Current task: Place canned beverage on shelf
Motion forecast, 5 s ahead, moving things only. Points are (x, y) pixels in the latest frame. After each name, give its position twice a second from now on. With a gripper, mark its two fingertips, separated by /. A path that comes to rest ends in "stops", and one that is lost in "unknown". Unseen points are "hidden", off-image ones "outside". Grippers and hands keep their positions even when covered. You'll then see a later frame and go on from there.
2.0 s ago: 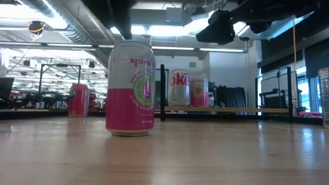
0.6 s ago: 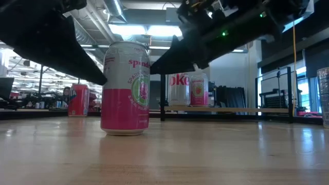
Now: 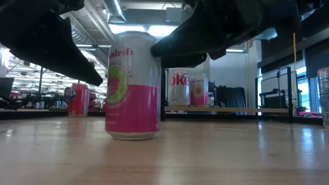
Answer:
pink and white Spindrift can: (134, 85) (132, 85) (131, 86) (131, 86) (141, 87) (172, 79) (203, 71) (206, 80) (205, 85) (206, 87) (205, 88)
robot's left gripper: (96, 83)/(102, 84) (93, 85)/(97, 86) (93, 85)/(97, 86) (93, 85)/(97, 86) (77, 68)/(70, 63) (65, 55)/(47, 50) (81, 53)/(63, 56) (88, 54)/(73, 60) (90, 53)/(75, 58) (90, 53)/(75, 58) (88, 54)/(71, 58)
robot's right gripper: (149, 49)/(150, 62) (129, 12)/(133, 39) (120, 42)/(131, 57) (111, 39)/(124, 56) (125, 45)/(130, 52) (173, 33)/(173, 37) (197, 53)/(196, 57) (201, 63)/(199, 67) (199, 69)/(198, 71) (199, 72)/(199, 74) (199, 73)/(200, 75)

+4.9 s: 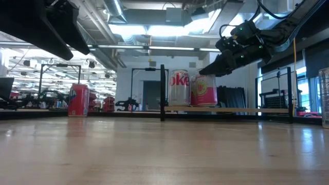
robot's left gripper: (89, 54)/(72, 58) (88, 54)/(71, 59) (89, 54)/(72, 58) (91, 52)/(75, 53) (106, 34)/(96, 29) (25, 9)/outside outside outside outside outside outside
robot's right gripper: (199, 72)/(199, 75) (199, 73)/(200, 76) (199, 74)/(201, 77) (204, 46)/(205, 55) (207, 17)/(196, 32) outside/(200, 14) outside outside outside outside outside

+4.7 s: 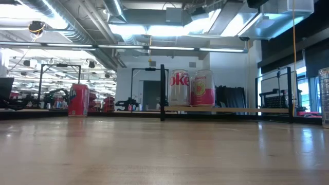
blue and silver Red Bull can: hidden hidden hidden hidden hidden (72, 24) (96, 55) (108, 70) (113, 75) (106, 75) (98, 75)
robot's left gripper: outside outside outside outside outside outside (121, 48)/(95, 36) (126, 52)/(89, 40) (137, 52)/(90, 39) (104, 15)/outside (48, 12)/outside
robot's right gripper: outside outside outside outside outside outside outside outside/(224, 29) outside/(220, 32) outside/(218, 29) outside/(211, 27)

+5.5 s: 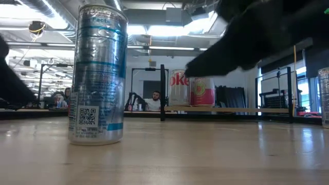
blue and silver Red Bull can: (98, 75) (98, 75) (98, 75) (89, 73) (67, 70) (64, 69) (61, 69) (62, 69) (110, 50) (200, 35) (226, 47)
robot's left gripper: (33, 102)/outside (71, 77)/(9, 14) (85, 74)/(53, 32) (64, 83)/(41, 61) (63, 92)/(56, 80) (61, 100)/(50, 94) (63, 102)/(53, 98) (64, 102)/(54, 99) (45, 91)/(14, 87) (59, 78)/(46, 84) (76, 99)/(69, 106)
robot's right gripper: (182, 67)/(183, 75) (132, 83)/(147, 84) (109, 81)/(125, 81) (110, 80)/(126, 81) (96, 54)/(116, 65) outside/(98, 24) outside/(75, 29) (48, 1)/(69, 26) outside/(102, 4) (190, 8)/(189, 16) (222, 27)/(224, 31)

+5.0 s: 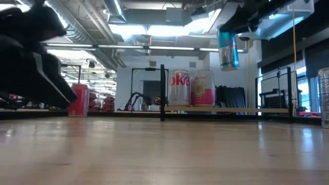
blue and silver Red Bull can: (228, 48) (225, 68) (222, 83) (220, 89) stops
blue and silver Red Bull can: (328, 98) (328, 98) (328, 98) (328, 98) (328, 98) (328, 98) (328, 98) (328, 98) (328, 98) (327, 98) (295, 88)
robot's left gripper: (77, 100)/(69, 106) (93, 99)/(83, 103) (104, 99)/(98, 106) (104, 100)/(98, 107) (103, 101)/(97, 107) (107, 98)/(103, 100) (100, 99)/(93, 95) (96, 95)/(87, 90) stops
robot's right gripper: (222, 28)/(224, 32) (218, 52)/(222, 54) (216, 67)/(219, 69) (213, 75)/(217, 77) (219, 56)/(225, 62) (250, 51)/(255, 56) (293, 59)/(302, 61) (318, 70)/(326, 70) (328, 75)/outside outside (321, 75)/(326, 77)

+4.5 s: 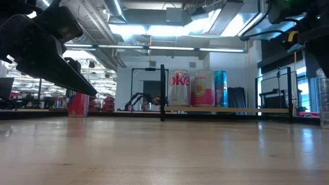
blue and silver Red Bull can: (327, 98) (295, 88) (262, 78) (235, 69) (228, 78) (224, 83) (221, 86) (219, 90) (217, 90) (213, 89) (209, 88)
robot's left gripper: (96, 94)/(87, 89) (96, 94)/(88, 88) (97, 94)/(88, 88) (97, 94)/(88, 88) (97, 93)/(88, 87) (97, 93)/(88, 87) (107, 82)/(100, 69) (167, 70)/(170, 51) (218, 91)/(231, 78) (199, 98)/(214, 98) (194, 91)/(209, 90)
robot's right gripper: outside (321, 75)/(326, 77) (270, 54)/(268, 62) (241, 34)/(229, 43) (230, 48)/(232, 55) (223, 55)/(226, 63) (244, 38)/(242, 46) (250, 64)/(253, 60) (220, 80)/(228, 76) (217, 78)/(221, 80) (223, 81)/(224, 85)

